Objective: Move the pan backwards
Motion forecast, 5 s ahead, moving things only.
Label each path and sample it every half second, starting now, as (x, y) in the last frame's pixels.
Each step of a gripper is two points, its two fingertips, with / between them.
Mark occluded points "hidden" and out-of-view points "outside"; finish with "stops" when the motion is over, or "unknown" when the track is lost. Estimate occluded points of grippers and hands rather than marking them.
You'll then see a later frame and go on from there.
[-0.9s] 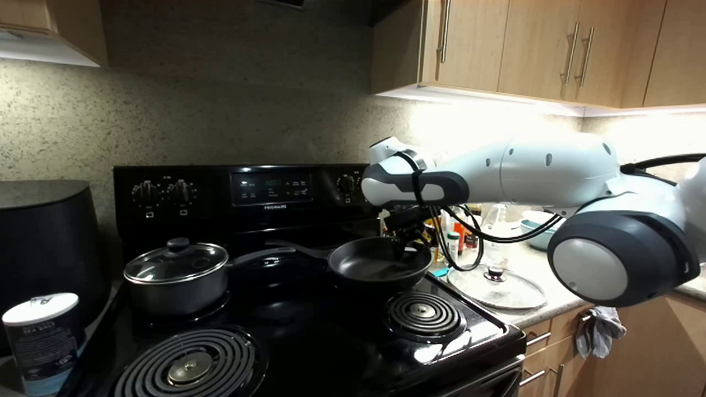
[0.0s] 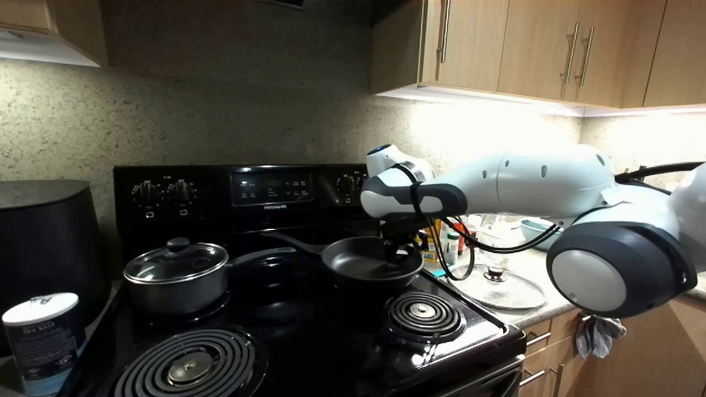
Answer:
gripper: (413, 263)/(413, 263) (412, 263)/(412, 263) (410, 261)/(410, 261) (409, 255)/(409, 255) (409, 255)/(409, 255) (408, 259)/(408, 259) (412, 254)/(405, 256) (415, 230)/(395, 237) (414, 212)/(387, 221) (414, 213)/(386, 222) (412, 205)/(384, 212)

